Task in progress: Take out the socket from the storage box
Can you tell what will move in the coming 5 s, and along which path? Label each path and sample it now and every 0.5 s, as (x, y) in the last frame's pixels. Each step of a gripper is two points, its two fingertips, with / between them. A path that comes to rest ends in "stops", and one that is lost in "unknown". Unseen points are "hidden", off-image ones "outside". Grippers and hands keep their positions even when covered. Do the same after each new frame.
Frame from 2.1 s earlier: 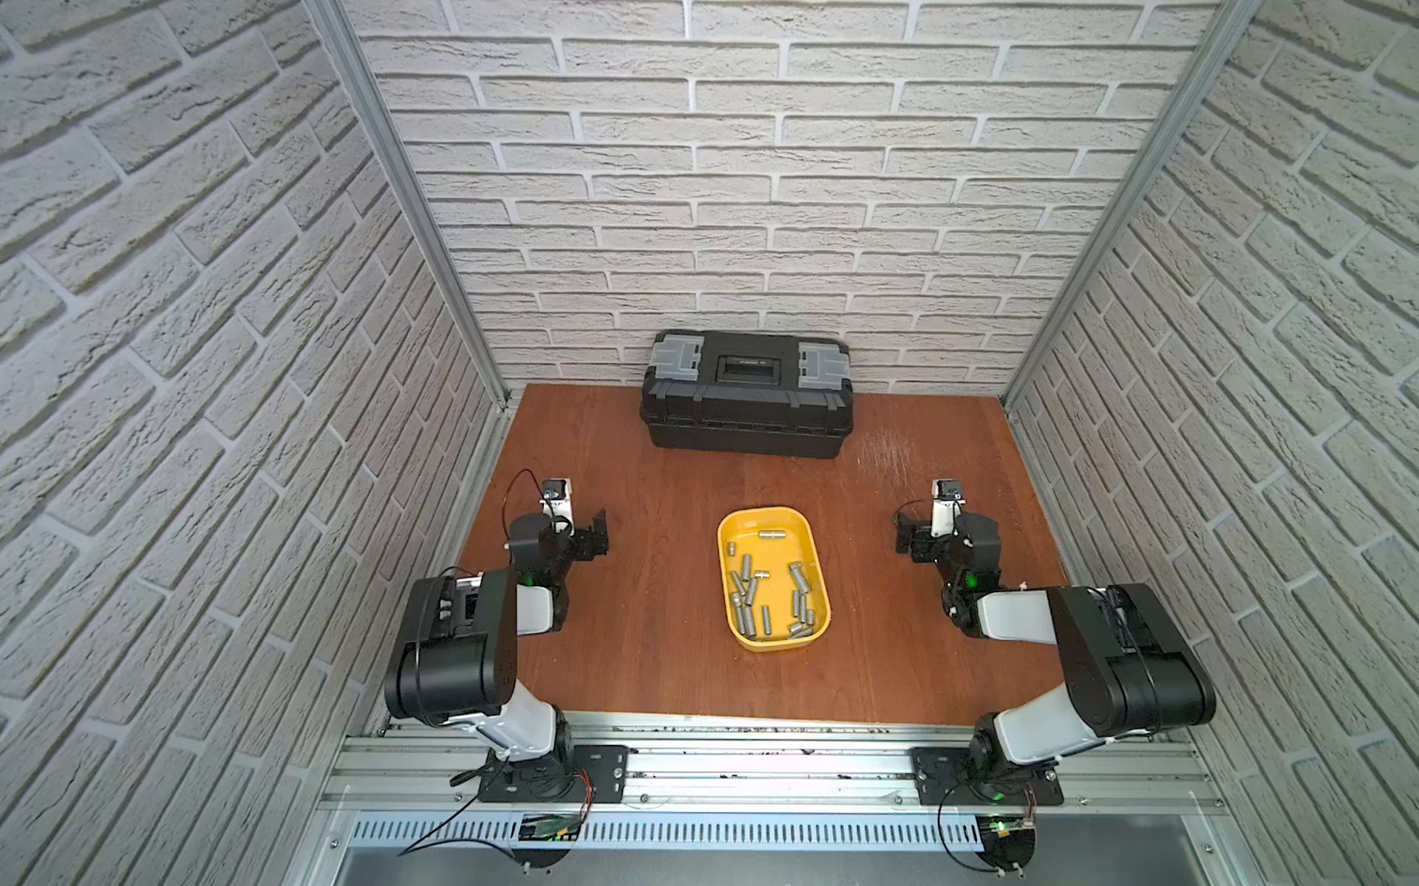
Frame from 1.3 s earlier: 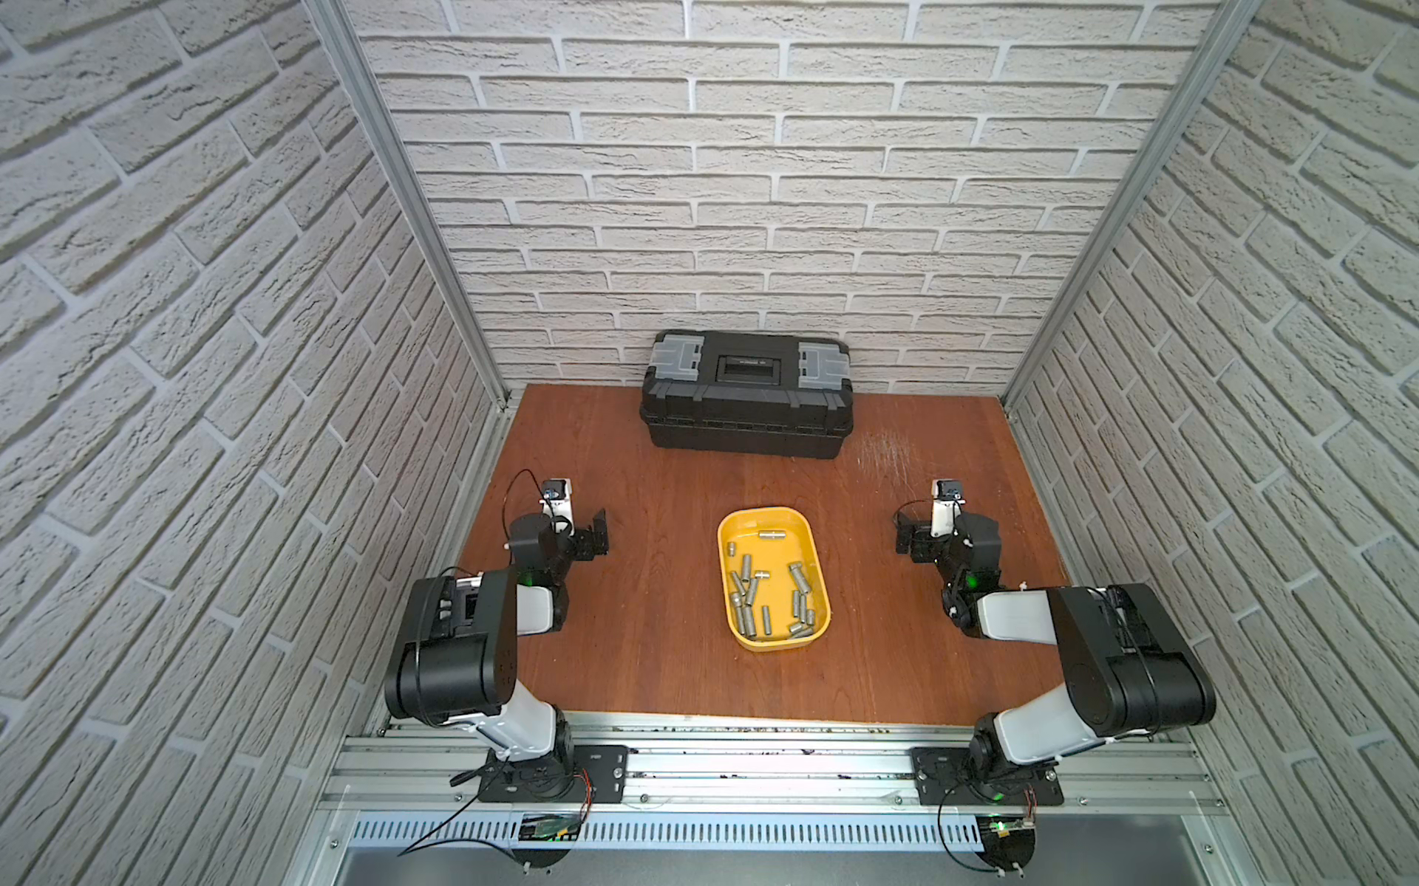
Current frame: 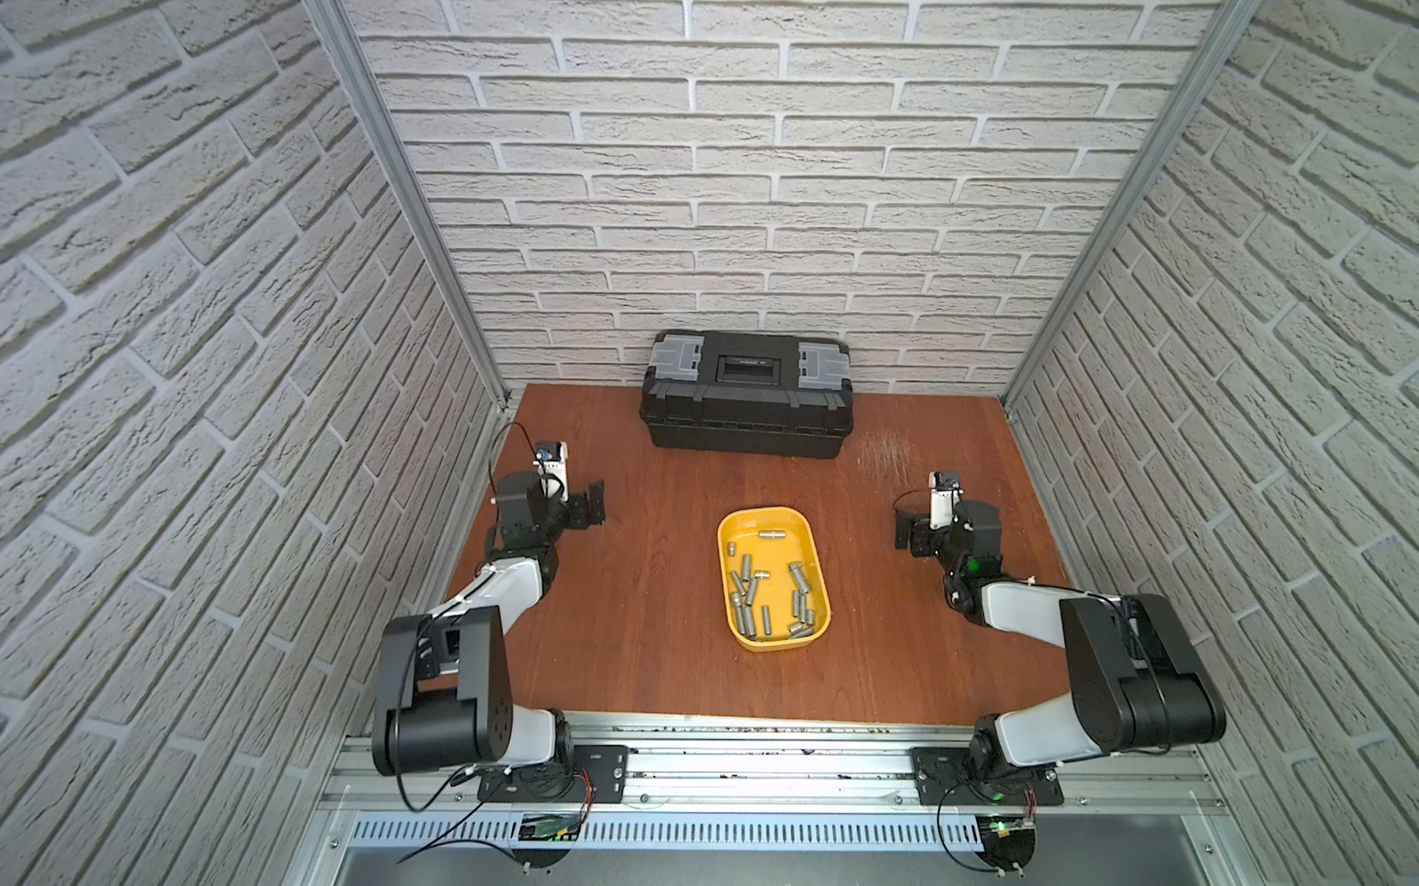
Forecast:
robot's left gripper: (554, 484)/(604, 486) (594, 477)/(645, 481) (650, 493)/(697, 503) (641, 513)/(692, 511) (621, 488)/(676, 485) (620, 505)/(674, 500) (620, 511)/(674, 503) (627, 521)/(679, 510) (641, 518)/(693, 510) (653, 515)/(705, 509) (656, 516)/(708, 511)
robot's right gripper: (895, 512)/(945, 508) (865, 495)/(914, 483) (792, 540)/(823, 519) (753, 577)/(780, 554) (743, 575)/(766, 559) (739, 574)/(757, 565) (744, 568)/(753, 564) (744, 566)/(751, 563) (746, 553)/(753, 550) (779, 514)/(787, 511) (857, 519)/(865, 518)

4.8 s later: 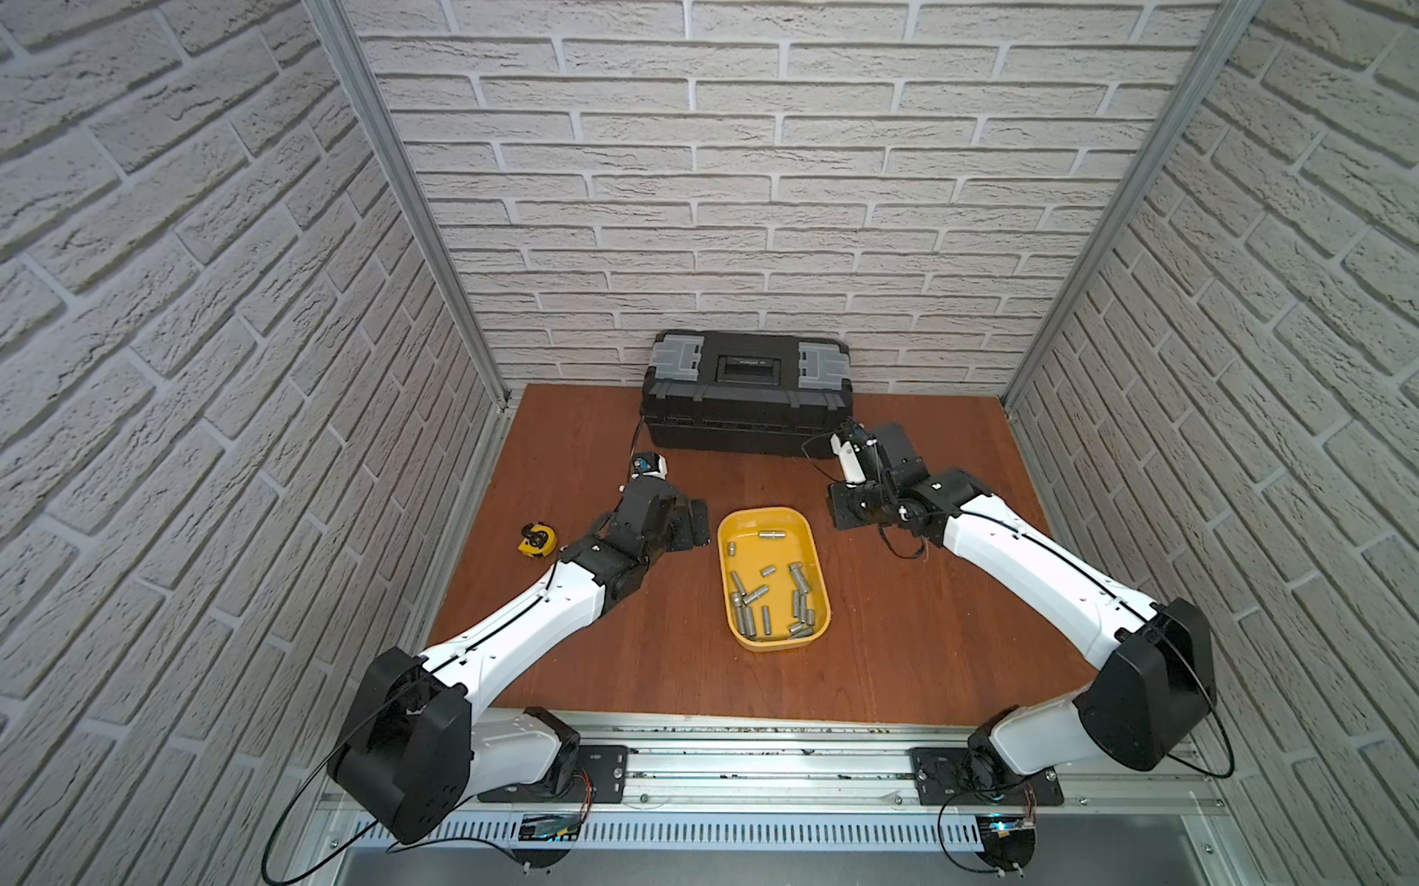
robot's left gripper: (653, 515)/(705, 509) (663, 518)/(715, 514) (673, 516)/(726, 514) (674, 514)/(727, 514) (676, 515)/(730, 516) (698, 505)/(749, 510) (728, 526)/(771, 535) (738, 541)/(771, 550) (753, 556)/(780, 566) (760, 571)/(777, 579) (768, 572)/(775, 575)
robot's right gripper: (827, 504)/(835, 502) (863, 536)/(871, 535) (857, 552)/(864, 552) (853, 550)/(860, 551) (849, 550)/(862, 550) (850, 546)/(871, 546) (861, 527)/(883, 528) (869, 558)/(892, 560) stops

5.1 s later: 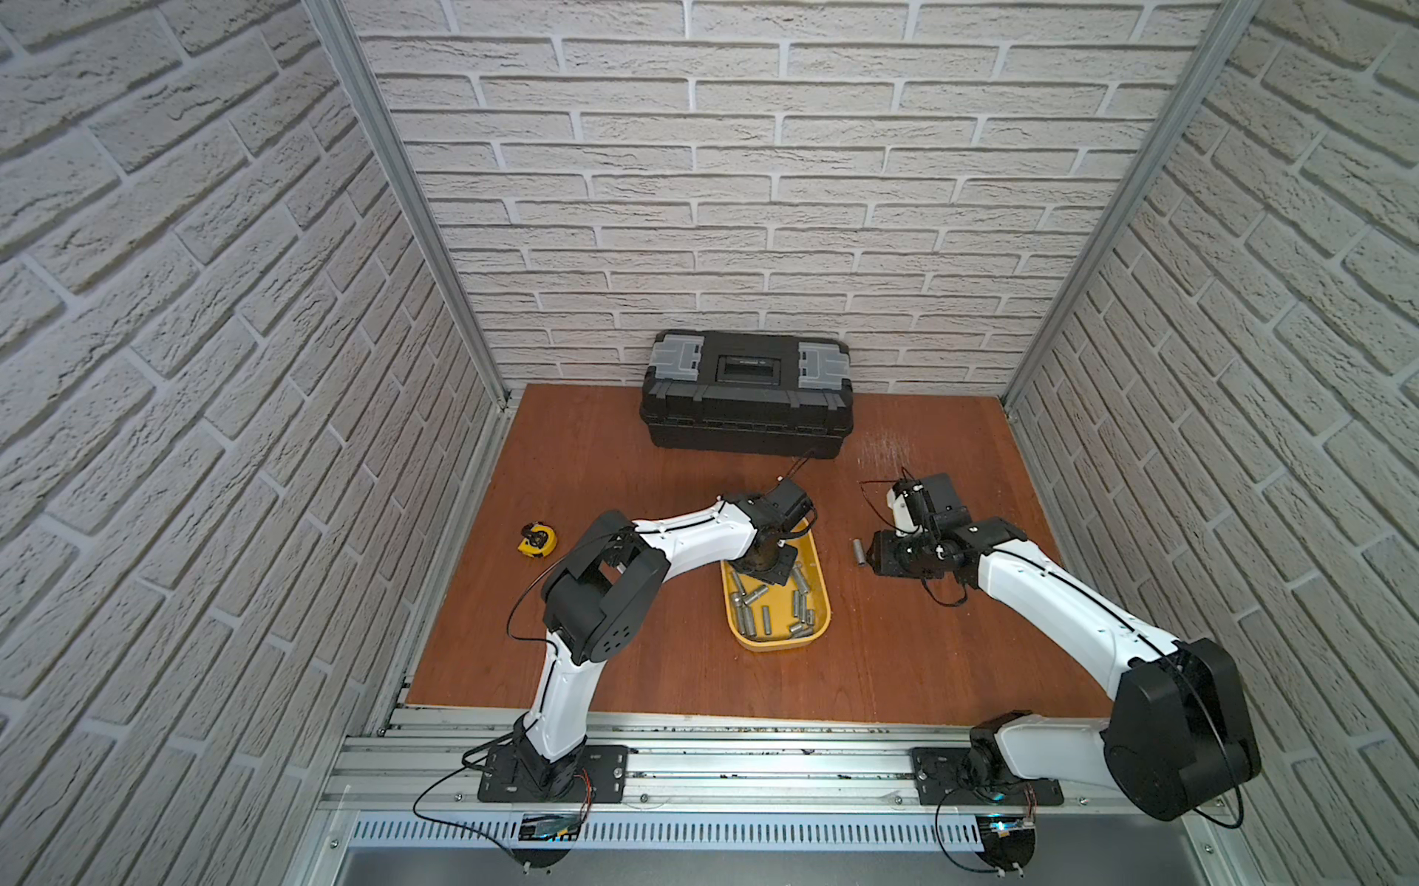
robot's left gripper: (768, 571)/(774, 574) (710, 500)/(718, 501) (657, 536)/(664, 536) (659, 553)/(668, 552) (656, 551)/(672, 551) (648, 533)/(671, 530) (629, 551)/(653, 546) stops
robot's right gripper: (867, 558)/(890, 560) (866, 560)/(889, 562) (866, 562)/(889, 564) (866, 564)/(889, 566) (862, 563)/(886, 563) (801, 559)/(826, 550) (759, 595)/(784, 578) (745, 608)/(770, 589) (740, 606)/(767, 588) (749, 598)/(773, 583) (749, 598)/(775, 583)

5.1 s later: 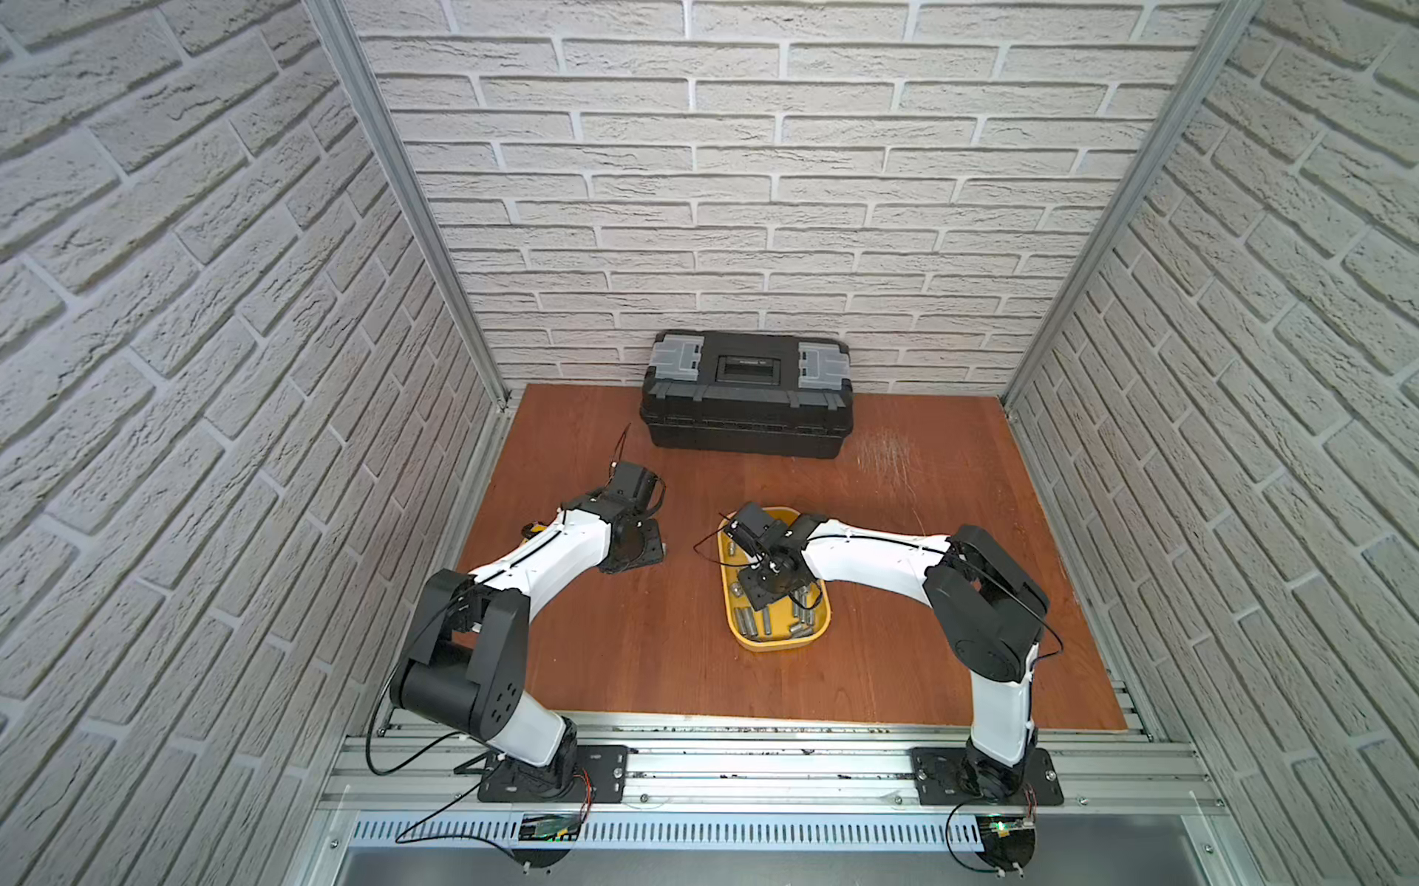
robot's left gripper: (628, 560)/(653, 553) (628, 560)/(653, 553) (629, 560)/(654, 553) (630, 560)/(656, 553) (631, 560)/(657, 554) (633, 560)/(659, 554) (633, 560)/(659, 554) (678, 538)/(705, 537) (748, 545)/(774, 550) (782, 566)/(806, 572) (792, 581)/(810, 586)
robot's right gripper: (751, 597)/(774, 585) (756, 597)/(777, 586) (813, 527)/(837, 521) (874, 548)/(898, 547) (863, 549)/(886, 548) (861, 550)/(889, 549) (862, 542)/(893, 541) (867, 525)/(899, 525) (873, 540)/(907, 540) stops

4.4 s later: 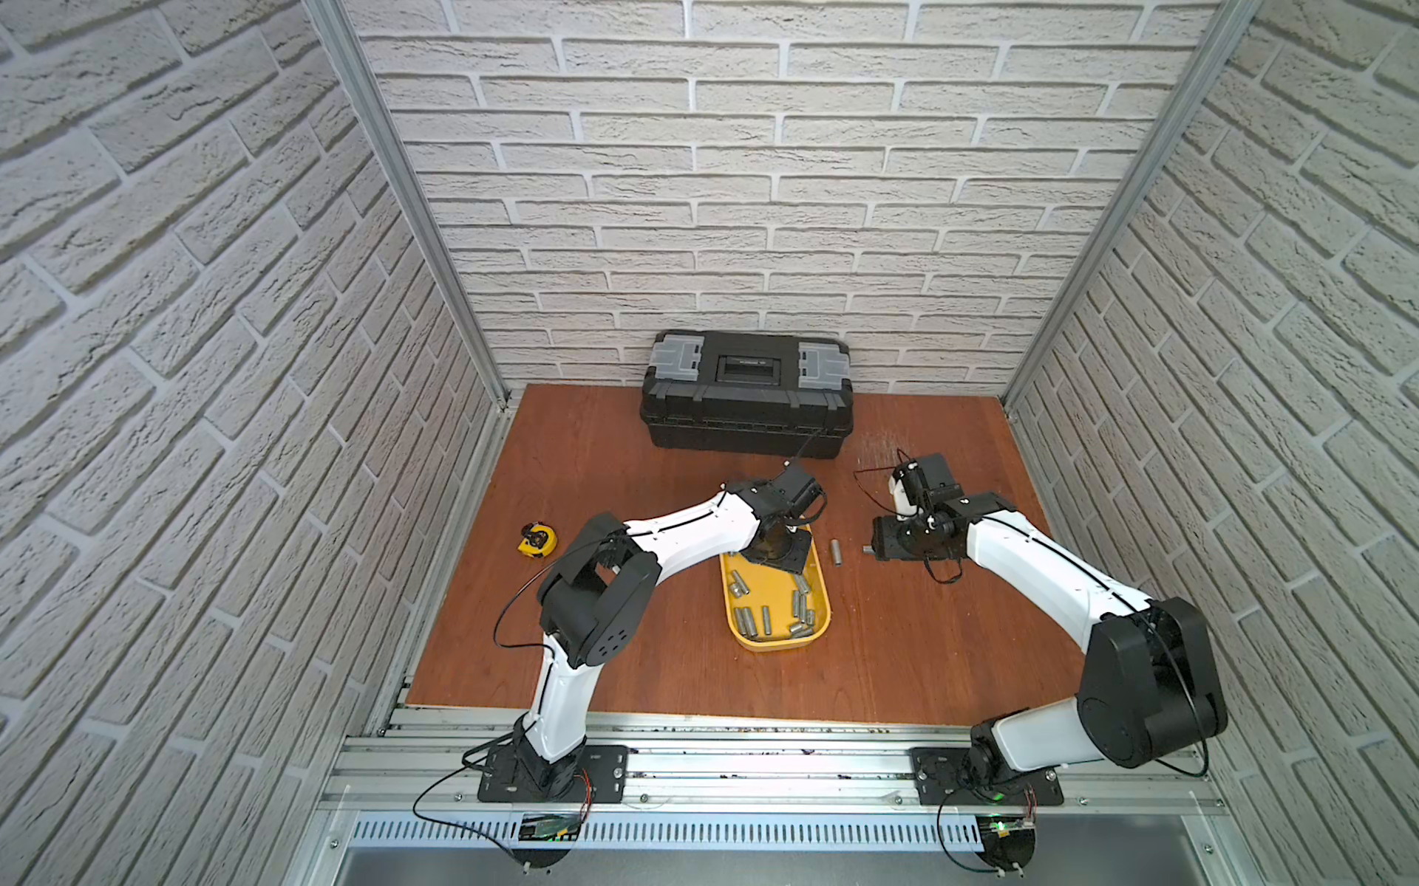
long silver socket: (798, 576) hidden hidden hidden hidden hidden (683, 543) stops
robot's left gripper: (778, 558)/(803, 565) (791, 578)/(811, 583) (795, 585)/(805, 588) (787, 579)/(797, 582) (710, 503)/(721, 503) (679, 536)/(690, 537) (679, 544)/(691, 545) (678, 543)/(693, 544) (669, 517)/(693, 518) (620, 516)/(666, 513) (598, 523)/(653, 513)
robot's right gripper: (874, 545)/(908, 545) (874, 549)/(908, 549) (873, 549)/(907, 550) (873, 551)/(907, 552) (873, 551)/(906, 552) (872, 552)/(906, 553) (873, 556)/(906, 556) (873, 554)/(907, 555) (825, 536)/(857, 530) (746, 572)/(767, 562) (738, 582)/(752, 575)

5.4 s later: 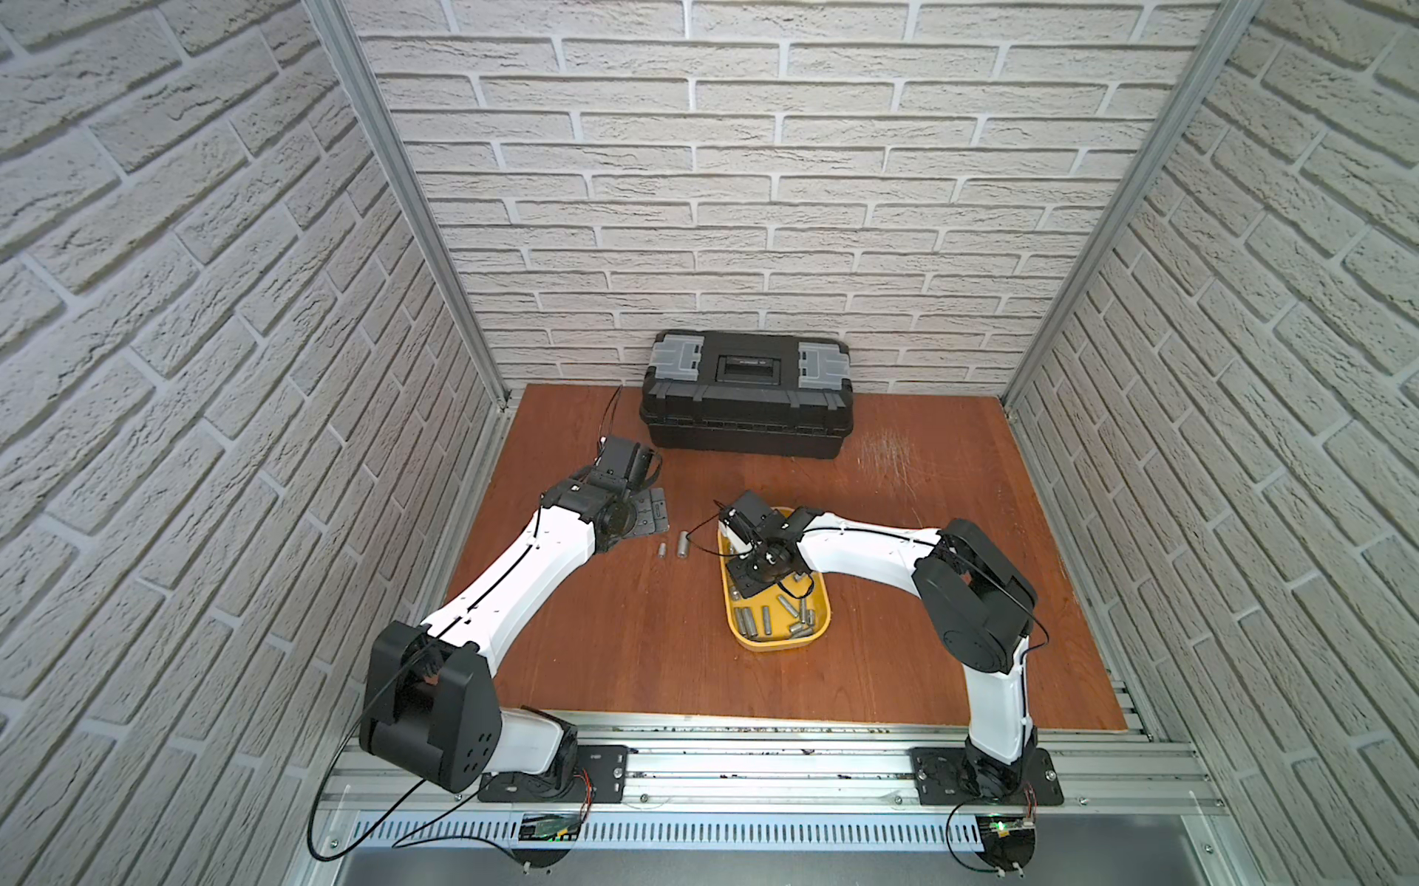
robot's right gripper: (738, 584)/(749, 579) (743, 579)/(747, 577) (759, 554)/(764, 551) (841, 533)/(846, 532) (847, 552)/(851, 552) (849, 553)/(853, 553) (847, 553)/(856, 552) (849, 540)/(861, 539) (787, 542)/(805, 536) (732, 591)/(748, 582) (729, 596)/(742, 589)

